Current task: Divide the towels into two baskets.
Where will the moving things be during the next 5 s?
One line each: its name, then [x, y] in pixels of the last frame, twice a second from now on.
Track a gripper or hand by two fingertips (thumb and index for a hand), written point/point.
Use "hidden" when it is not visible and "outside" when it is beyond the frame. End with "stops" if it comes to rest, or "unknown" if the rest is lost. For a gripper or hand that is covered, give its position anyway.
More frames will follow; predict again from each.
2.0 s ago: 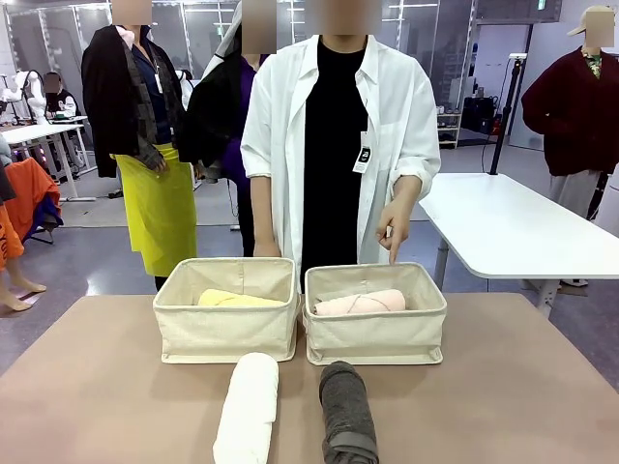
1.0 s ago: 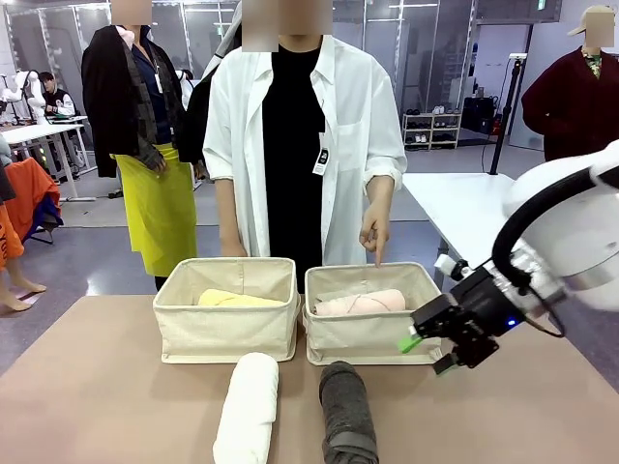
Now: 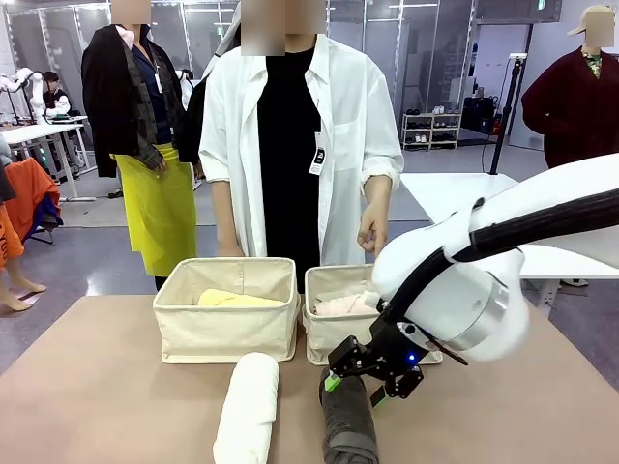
dark gray rolled towel: [348, 418] [347, 418] [346, 419] [358, 400] [391, 350] [410, 305] [422, 285] [420, 283] [402, 274] [380, 259] [373, 274]
hand on the right: [362, 244]/[375, 268] [361, 243]/[375, 268] [360, 243]/[374, 268] [360, 243]/[374, 268] [362, 243]/[375, 268] [362, 243]/[376, 268] [361, 243]/[375, 268] [359, 244]/[374, 268] [358, 244]/[371, 268] [356, 246]/[368, 269] [348, 259]/[357, 277]
robot's right gripper: [371, 407]/[328, 389] [355, 419]/[317, 411] [340, 423]/[323, 420] [351, 414]/[330, 413] [385, 349]/[366, 357] [396, 299]/[393, 315] [416, 280]/[420, 296] [409, 283]/[413, 299] [382, 275]/[384, 289] [372, 259]/[375, 271] [362, 274]/[367, 289]

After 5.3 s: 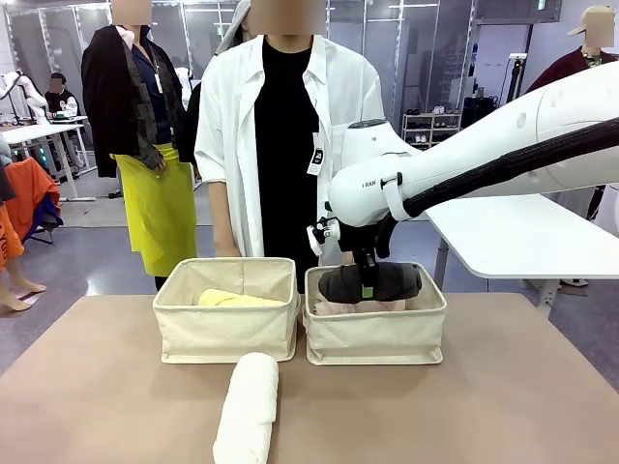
hand on the left: [239, 270]/[232, 281] [240, 270]/[233, 281] [240, 270]/[233, 281] [241, 270]/[234, 281] [241, 270]/[234, 281] [241, 270]/[234, 281] [242, 270]/[235, 281] [250, 268]/[244, 280] [258, 263]/[251, 276] [244, 251]/[233, 272] [240, 247]/[229, 271]
hand on the right: [343, 268]/[351, 281] [343, 270]/[351, 283] [344, 271]/[351, 283] [345, 271]/[353, 283] [346, 271]/[354, 283] [347, 271]/[354, 283] [348, 271]/[356, 283] [357, 271]/[363, 283] [375, 271]/[381, 284] [389, 270]/[394, 283] [396, 269]/[401, 282]
robot's right gripper: [361, 272]/[367, 294] [363, 265]/[370, 289] [362, 267]/[369, 291] [362, 267]/[369, 291] [373, 255]/[378, 277] [425, 288]/[424, 292] [527, 334]/[532, 315] outside outside stops

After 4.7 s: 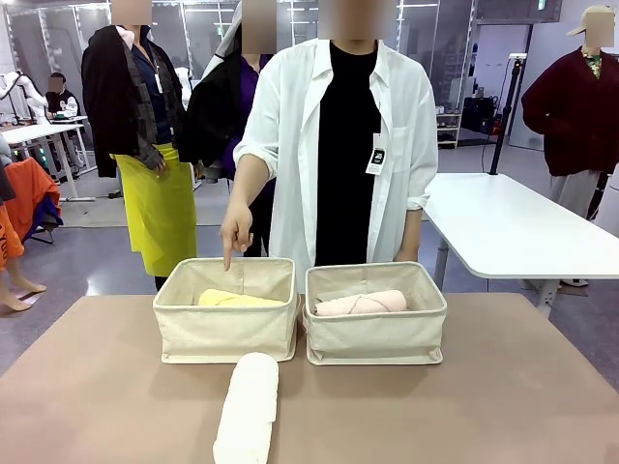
white rolled towel: [248, 414] [248, 414] [248, 414] [248, 414] [248, 414] [248, 414] [244, 415] [245, 415] [228, 382] [205, 340] [201, 310]
hand on the left: [238, 246]/[226, 270] [241, 247]/[230, 272] [233, 245]/[224, 270] [225, 243]/[217, 268] [219, 244]/[213, 271] [215, 247]/[210, 276] [214, 247]/[210, 276] [216, 247]/[211, 277] [218, 247]/[213, 277] stops
hand on the right: [395, 270]/[399, 282] [398, 269]/[402, 281] [383, 269]/[388, 282] [368, 270]/[374, 282] [358, 269]/[365, 282] stops
robot's left gripper: outside [17, 330]/[32, 352] [121, 338]/[105, 356] [198, 361]/[163, 372] [240, 385]/[200, 396] [263, 404]/[222, 414] [273, 404]/[231, 415] [269, 413]/[241, 419] [262, 409]/[243, 413] [231, 352]/[213, 352] [198, 309]/[195, 296]

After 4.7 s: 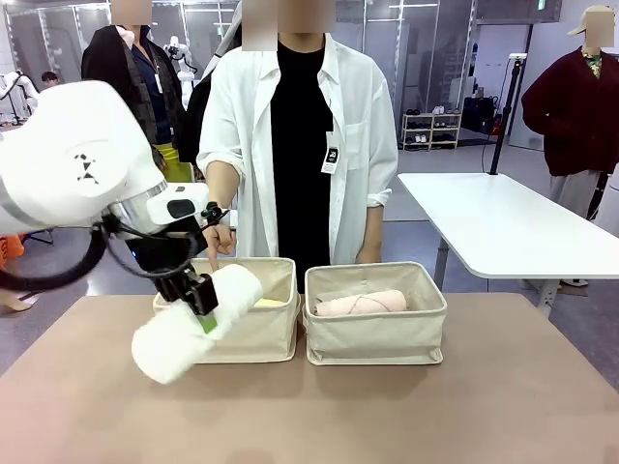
white rolled towel: [196, 324] [204, 301] [212, 278] [219, 262] [227, 275] [233, 284] hidden hidden hidden hidden hidden
hand on the left: [221, 247]/[216, 276] [224, 247]/[218, 275] [227, 247]/[221, 274] [230, 247]/[224, 273] [234, 251]/[227, 273] [239, 256]/[232, 273] [248, 263]/[239, 276] [244, 265]/[237, 278] [242, 268]/[235, 280] stops
hand on the right: [356, 268]/[363, 280] [356, 267]/[363, 280] [356, 267]/[363, 280] [356, 267]/[362, 279] [354, 267]/[360, 279] [351, 267]/[358, 279] stops
robot's left gripper: [214, 329]/[200, 323] [197, 300]/[199, 285] [198, 301]/[200, 285] [221, 272]/[224, 260] [235, 284]/[239, 271] [229, 292]/[238, 269] [230, 290]/[238, 266] [231, 291]/[239, 267] [202, 273]/[205, 254] [94, 290]/[99, 293] [16, 326]/[21, 352]

